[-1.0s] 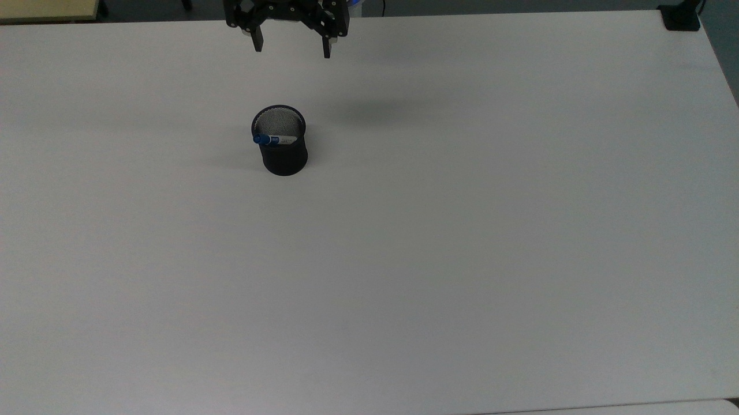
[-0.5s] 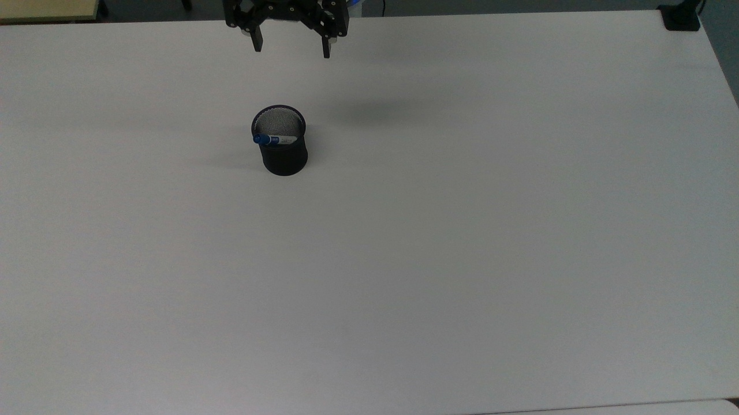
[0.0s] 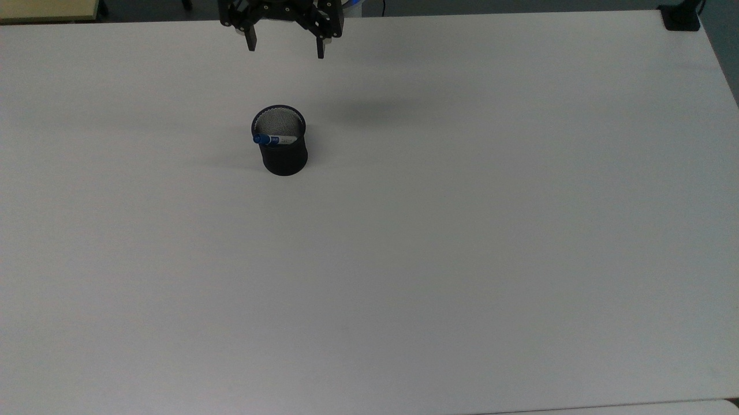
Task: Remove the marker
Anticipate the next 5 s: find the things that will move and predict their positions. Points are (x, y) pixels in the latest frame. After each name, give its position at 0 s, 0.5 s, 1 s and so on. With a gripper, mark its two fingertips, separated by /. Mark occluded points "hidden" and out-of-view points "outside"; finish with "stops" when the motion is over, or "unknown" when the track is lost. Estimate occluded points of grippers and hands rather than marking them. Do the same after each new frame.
white marker with blue cap: (276, 139) (276, 139) (276, 139) (276, 139) (276, 139) (279, 141) (272, 140) (264, 126) (273, 105) (318, 97) (357, 118)
gripper: (255, 46)/(318, 53) (211, 55)/(273, 59) (218, 97)/(265, 97) (232, 124)/(265, 124) (253, 135)/(284, 134) (261, 144)/(281, 143) (265, 144)/(276, 143) (258, 132)/(268, 132) (251, 100)/(262, 100) (312, 103)/(323, 102) (356, 126)/(366, 125)

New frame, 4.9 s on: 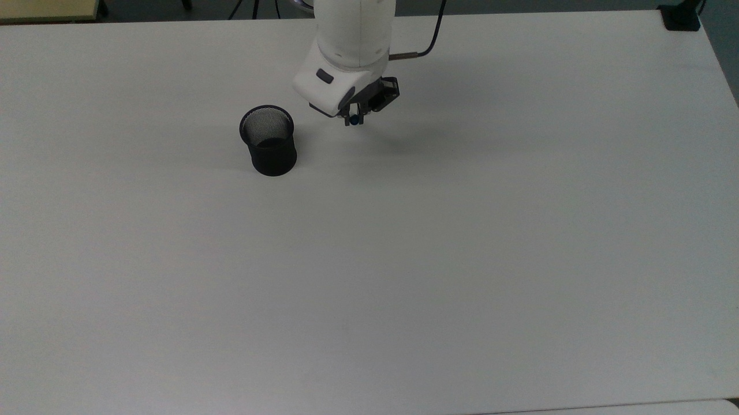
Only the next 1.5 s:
white marker with blue cap: (353, 113) (371, 140) (375, 151) (376, 157)
gripper: (350, 121)/(361, 120) (367, 148)/(379, 147) (351, 148)/(397, 146) (315, 87)/(375, 88)

